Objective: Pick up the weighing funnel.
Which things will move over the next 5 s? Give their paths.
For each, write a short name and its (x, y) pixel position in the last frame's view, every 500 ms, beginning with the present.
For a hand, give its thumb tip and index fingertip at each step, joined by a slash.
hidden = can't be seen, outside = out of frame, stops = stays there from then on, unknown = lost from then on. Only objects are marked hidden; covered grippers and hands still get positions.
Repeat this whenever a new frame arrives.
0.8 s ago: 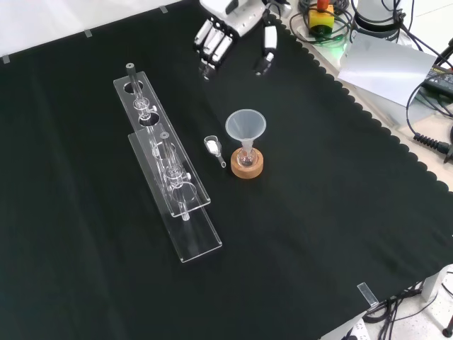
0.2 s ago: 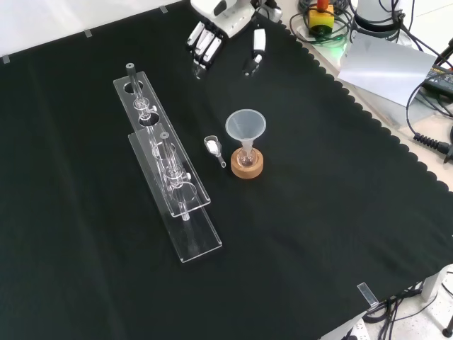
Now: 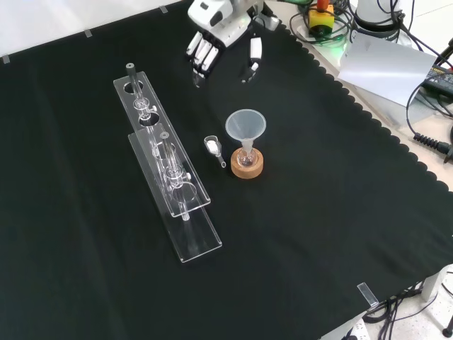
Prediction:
white and black five-fingered robot hand: (243, 81)/(198, 86) (239, 93)/(197, 99) (236, 107)/(195, 113) (232, 121)/(193, 126) (229, 133)/(191, 137) (227, 135)/(190, 140) (226, 139)/(192, 143) (225, 143)/(189, 146) (225, 146)/(190, 148) (226, 147)/(193, 150) (226, 148)/(195, 151)

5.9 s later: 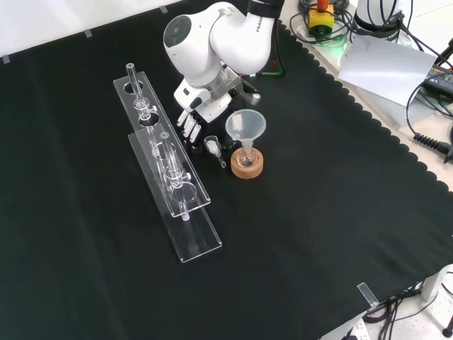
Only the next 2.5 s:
small glass weighing funnel with white powder: (214, 149) (214, 149) (212, 144) (209, 131) (209, 117) (211, 104)
white and black five-fingered robot hand: (226, 149)/(197, 152) (224, 149)/(201, 151) (222, 143)/(201, 145) (219, 130)/(198, 131) (219, 116)/(198, 116) (220, 103)/(200, 103)

